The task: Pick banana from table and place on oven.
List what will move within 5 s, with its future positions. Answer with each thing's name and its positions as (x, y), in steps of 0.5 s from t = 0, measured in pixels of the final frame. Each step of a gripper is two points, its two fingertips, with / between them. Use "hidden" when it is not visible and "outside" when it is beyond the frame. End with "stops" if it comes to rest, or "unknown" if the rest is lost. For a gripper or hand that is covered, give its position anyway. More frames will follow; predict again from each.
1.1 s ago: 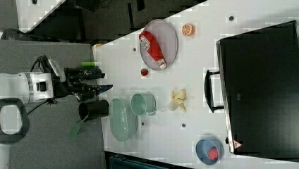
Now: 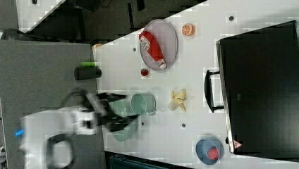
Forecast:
peeled toy banana: (178, 100) (178, 100) (178, 100) (178, 100) (177, 99) (157, 96) (127, 92) (160, 94) (225, 105) (247, 106) (242, 102)
black two-finger gripper: (127, 96)/(139, 115) (143, 95)/(154, 112) (158, 94)/(169, 109) (172, 93)/(182, 106) (173, 94)/(179, 103) (154, 92)/(159, 99) (122, 87)/(129, 96) (155, 88)/(162, 100) (217, 102)/(227, 111) (229, 95)/(244, 108) (192, 80)/(212, 99)

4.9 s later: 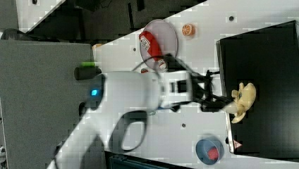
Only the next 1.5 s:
black two-finger gripper: (213, 80)/(233, 99) (132, 81)/(149, 99) (86, 90)/(100, 111) (98, 101)/(111, 124)

